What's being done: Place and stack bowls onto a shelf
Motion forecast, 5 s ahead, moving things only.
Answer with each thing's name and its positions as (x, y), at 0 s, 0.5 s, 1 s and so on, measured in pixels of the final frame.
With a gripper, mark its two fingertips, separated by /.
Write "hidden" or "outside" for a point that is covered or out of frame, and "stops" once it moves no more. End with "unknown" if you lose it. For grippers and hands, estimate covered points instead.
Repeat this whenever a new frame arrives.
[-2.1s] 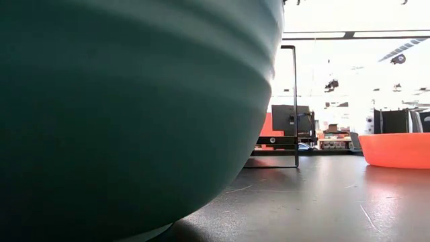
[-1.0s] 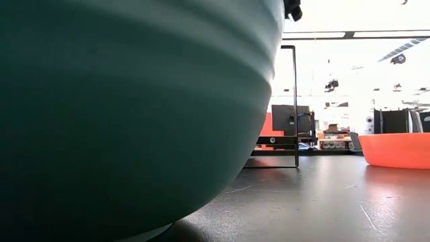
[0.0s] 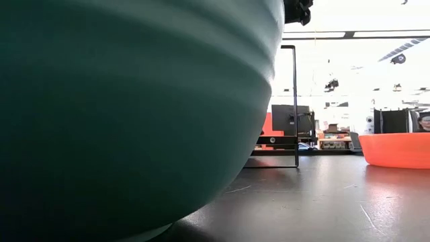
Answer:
green ribbed bowl: (121, 102) (121, 102) (121, 102) (121, 102) (121, 102) (121, 102) (121, 102) (121, 102) (121, 102) (112, 99) (75, 59)
right gripper: (259, 15)/(267, 28) (267, 22)/(275, 32) (270, 24)/(279, 35) (272, 27)/(281, 38) (276, 36)/(283, 46) (281, 39)/(288, 49) (286, 42)/(294, 52) (291, 47)/(300, 56) (294, 49)/(302, 58) stops

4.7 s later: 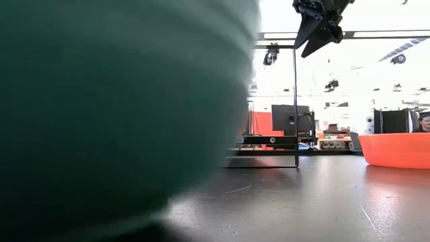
green ribbed bowl: (106, 97) (54, 34) hidden hidden (209, 24) (223, 45) (237, 44) (247, 44) (249, 49) (242, 63) (233, 79)
left gripper: outside outside outside outside outside (204, 38)/(207, 36) (217, 38)/(221, 36) (224, 37)/(227, 35) (228, 34)/(235, 30) (223, 26)/(230, 21) (215, 17)/(222, 12)
right gripper: (294, 49)/(302, 58) (295, 49)/(303, 58) (293, 48)/(301, 57) (281, 34)/(288, 46) (258, 12)/(266, 28) (250, 20)/(260, 32) (254, 34)/(264, 42) (259, 36)/(263, 41) (259, 40)/(262, 44) (253, 55)/(256, 59) (246, 73)/(249, 77)

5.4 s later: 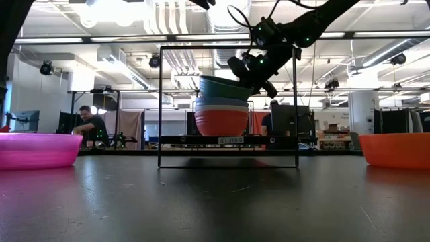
pink plastic bowl: (35, 151) (35, 151) (35, 151) (35, 151) (35, 151) (37, 150) (68, 138) (101, 126) (159, 119) (208, 120) (220, 120)
left gripper: (208, 9)/(214, 5) (203, 12)/(210, 8) (185, 24)/(191, 21) (160, 41)/(165, 37) (70, 97)/(74, 91) (43, 141)/(48, 137) (68, 131)/(72, 128) (95, 121)/(99, 118) (147, 114)/(151, 112) (194, 115)/(199, 113) (199, 114)/(204, 111)
right gripper: (239, 88)/(243, 93) (236, 89)/(242, 96) (249, 77)/(258, 83) (266, 63)/(276, 67) (291, 51)/(297, 60) (285, 65)/(293, 72) (284, 70)/(292, 77) (282, 75)/(290, 82) stops

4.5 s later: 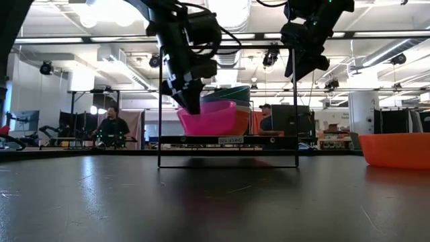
pink plastic bowl: (208, 120) (220, 120) (229, 120) stops
orange plastic bowl: (403, 150) (403, 150) (403, 150) (403, 150) (403, 150) (403, 150) (403, 150) (398, 146) (392, 142) (352, 122) (293, 85)
left gripper: (193, 116)/(198, 113) (199, 114)/(204, 111) (204, 112)/(208, 110) outside outside outside outside outside outside outside outside
right gripper: (285, 77)/(292, 83) (285, 77)/(292, 83) (291, 80)/(298, 85) (324, 94)/(331, 96) (357, 108)/(364, 107) (380, 124)/(388, 121) (363, 144)/(374, 143) (367, 139)/(374, 138) (370, 134)/(375, 134) (349, 116)/(354, 116) (305, 81)/(309, 82)

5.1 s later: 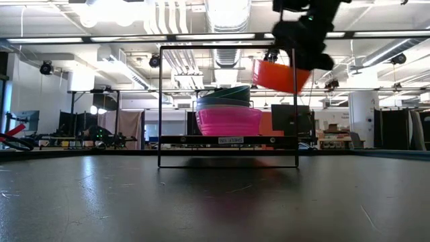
orange plastic bowl: (281, 77) (265, 82) (248, 87) (237, 95) (233, 107) (230, 118) stops
left gripper: outside outside outside outside outside (115, 32)/(118, 24) (42, 19)/(47, 13) outside outside outside (15, 106)/(16, 102)
right gripper: (296, 73)/(300, 75) (279, 82)/(283, 84) (263, 90)/(267, 93) (250, 92)/(254, 95) (242, 82)/(246, 89) (234, 73)/(239, 82) (256, 79)/(259, 87) (260, 81)/(264, 88) (264, 82)/(267, 89) (263, 82)/(266, 89) (255, 79)/(259, 85)

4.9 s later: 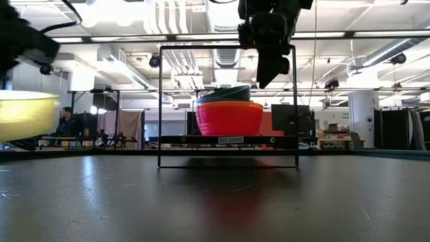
yellow plastic bowl: (16, 116) (93, 90) (165, 67) (196, 63) (209, 53) (217, 51) (225, 54) (235, 53) (238, 52) (235, 69) (232, 79)
left gripper: (0, 110)/(0, 106) (77, 91)/(78, 88) (149, 75)/(151, 72) (181, 69)/(183, 66) (194, 56)/(196, 53) (200, 51)/(202, 48) (205, 47)/(211, 43) (208, 46)/(217, 37) (204, 44)/(211, 34) (196, 36)/(204, 26) (191, 32)/(199, 21)
right gripper: (257, 82)/(261, 89) (246, 64)/(250, 72) (234, 45)/(238, 54) (220, 40)/(225, 46) (218, 38)/(221, 42) (222, 40)/(224, 43) (229, 47)/(232, 49) (242, 50)/(245, 52) (246, 51)/(250, 53) (238, 68)/(242, 70) (234, 79)/(238, 81)

